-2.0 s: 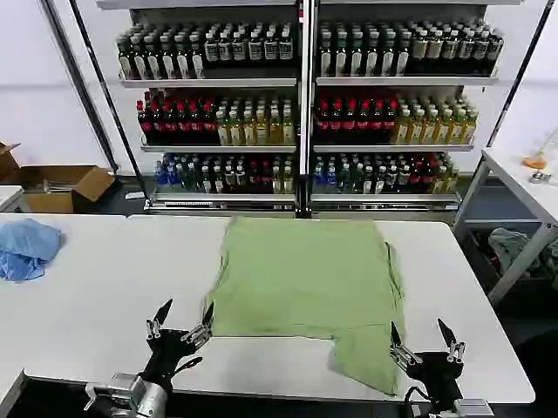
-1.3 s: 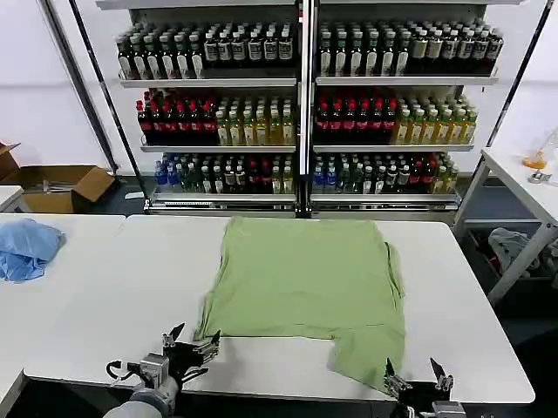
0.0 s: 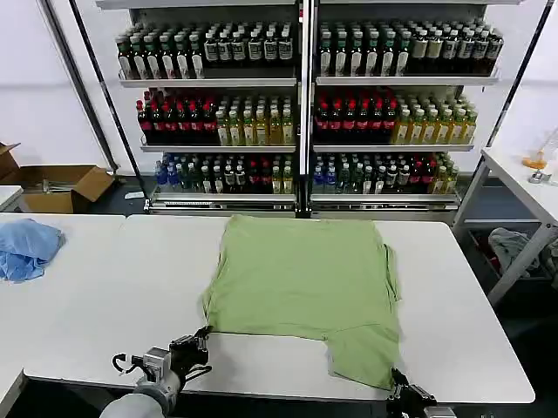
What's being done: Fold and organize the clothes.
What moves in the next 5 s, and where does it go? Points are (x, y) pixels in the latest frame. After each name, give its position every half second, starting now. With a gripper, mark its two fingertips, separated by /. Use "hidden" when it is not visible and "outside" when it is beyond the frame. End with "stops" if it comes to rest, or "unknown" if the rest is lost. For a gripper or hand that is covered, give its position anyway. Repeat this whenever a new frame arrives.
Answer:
light green polo shirt: (306, 285) (304, 286) (302, 287) (302, 287) (302, 287) (302, 287) (302, 286) (303, 281) (305, 275) (305, 270) (303, 269)
robot's left gripper: (211, 325)/(213, 326) (198, 315)/(200, 316) (198, 313)/(201, 314) (184, 316)/(214, 324) (202, 326)/(203, 326) (205, 329)/(207, 329) (205, 326)/(206, 326) (200, 313)/(201, 313) (203, 300)/(204, 300) (211, 292)/(211, 292) (200, 281)/(226, 289)
robot's right gripper: (396, 358)/(396, 358) (417, 329)/(417, 329) (399, 338)/(437, 336) (380, 362)/(416, 360) (387, 373)/(387, 373) (377, 375)/(377, 375) (383, 357)/(383, 357) (404, 322)/(404, 322) (405, 295)/(405, 295) (403, 282)/(403, 282) (375, 287)/(404, 280)

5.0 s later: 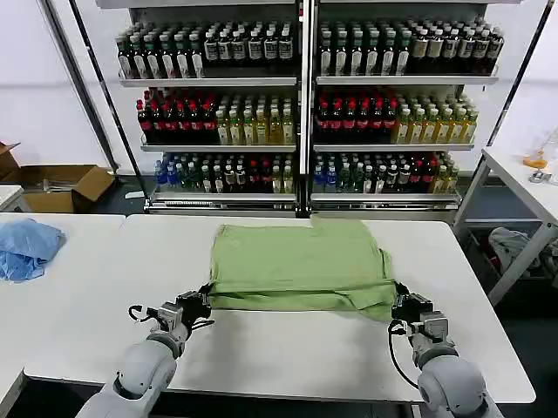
light green polo shirt: (303, 269) (303, 269) (303, 269) (302, 269) (302, 272) (302, 283) (300, 300) (299, 307) stops
robot's left gripper: (200, 281)/(226, 289) (196, 281)/(223, 288) (206, 291)/(208, 292) (208, 296)/(210, 296) (209, 300)/(210, 301) (210, 317)/(211, 317) (182, 335)/(211, 345) (166, 323)/(197, 332) (165, 292)/(195, 297) (181, 267)/(208, 271) (195, 253)/(219, 257)
robot's right gripper: (375, 287)/(404, 280) (376, 291)/(406, 285) (388, 309)/(390, 309) (388, 312)/(388, 312) (391, 314)/(391, 314) (390, 335)/(390, 335) (382, 363)/(417, 357) (381, 345)/(418, 338) (365, 294)/(397, 289) (356, 255)/(383, 251) (350, 241)/(375, 237)

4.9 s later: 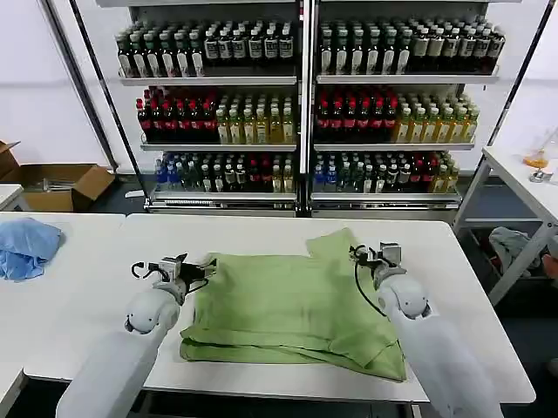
light green polo shirt: (299, 307) (299, 307) (298, 306) (299, 307) (299, 309) (299, 314) (298, 323) (298, 327) stops
robot's left gripper: (192, 254)/(217, 258) (208, 257)/(213, 258) (214, 263)/(216, 263) (218, 264)/(220, 264) (212, 258)/(213, 258) (205, 267)/(207, 267) (202, 288)/(204, 289) (191, 306)/(217, 311) (190, 309)/(218, 313) (190, 313)/(214, 313) (200, 317)/(201, 317)
robot's right gripper: (351, 242)/(376, 238) (348, 249)/(363, 247) (351, 257)/(351, 257) (352, 259)/(352, 259) (355, 248)/(355, 248) (361, 252)/(361, 252) (367, 281)/(367, 281) (358, 308)/(388, 304) (362, 312)/(393, 307) (358, 309)/(389, 304) (356, 302)/(386, 297)

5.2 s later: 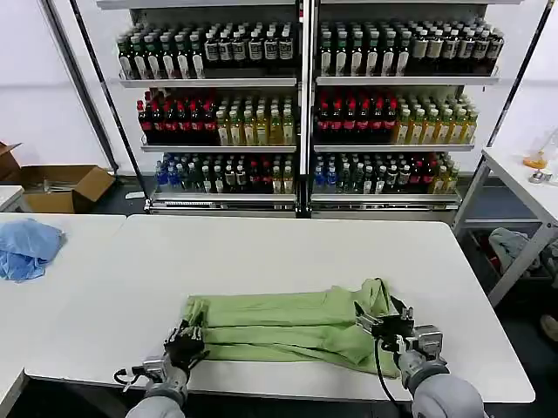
light green polo shirt: (294, 327) (267, 327) (210, 318) (211, 314) (224, 314) (238, 316) (239, 320) (239, 320) (239, 320) (245, 320) (250, 320)
robot's left gripper: (199, 317)/(200, 317) (172, 307)/(173, 307) (107, 282)/(108, 282) (128, 257)/(129, 257) (191, 257)/(191, 257) (233, 274)/(251, 264) (253, 288)/(276, 286) (195, 293)/(221, 289) (189, 304)/(212, 299) (204, 309)/(206, 308) (208, 307)/(208, 306)
robot's right gripper: (355, 298)/(385, 294) (354, 291)/(385, 286) (353, 289)/(384, 283) (352, 288)/(383, 282) (356, 287)/(387, 282) (356, 285)/(387, 280) (357, 283)/(387, 278) (358, 284)/(389, 279) stops

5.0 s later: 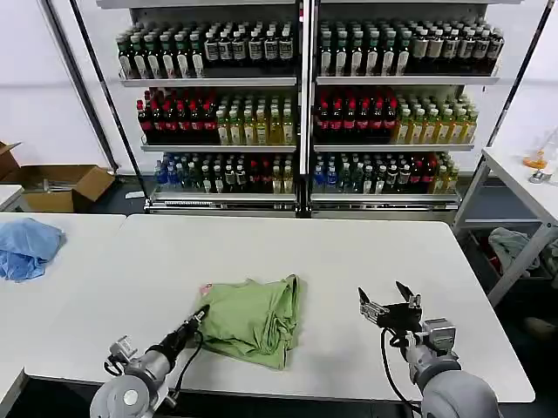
light green polo shirt: (250, 320) (205, 309) (158, 293) (228, 295) (250, 297) (271, 299) (284, 300) (282, 300) (282, 300) (304, 297) (310, 298)
robot's left gripper: (208, 307)/(208, 306) (163, 287)/(163, 287) (143, 259)/(144, 259) (258, 272)/(258, 272) (312, 281)/(337, 280) (279, 265)/(306, 267) (179, 278)/(210, 275) (148, 293)/(182, 289) (142, 297)/(177, 292) (144, 297)/(179, 293) (149, 303)/(185, 300)
robot's right gripper: (359, 286)/(392, 281) (360, 282)/(392, 276) (361, 281)/(394, 275) (374, 282)/(408, 277) (381, 278)/(415, 274) (373, 276)/(405, 272) (339, 279)/(368, 277) (317, 285)/(337, 285) (323, 287)/(323, 287) (333, 279)/(357, 277) (348, 265)/(378, 260)

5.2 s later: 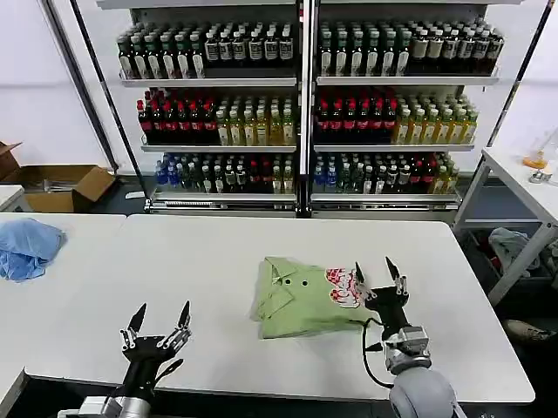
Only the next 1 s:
robot's right gripper: (353, 263)/(386, 257) (357, 274)/(393, 268) (365, 276)/(403, 270)

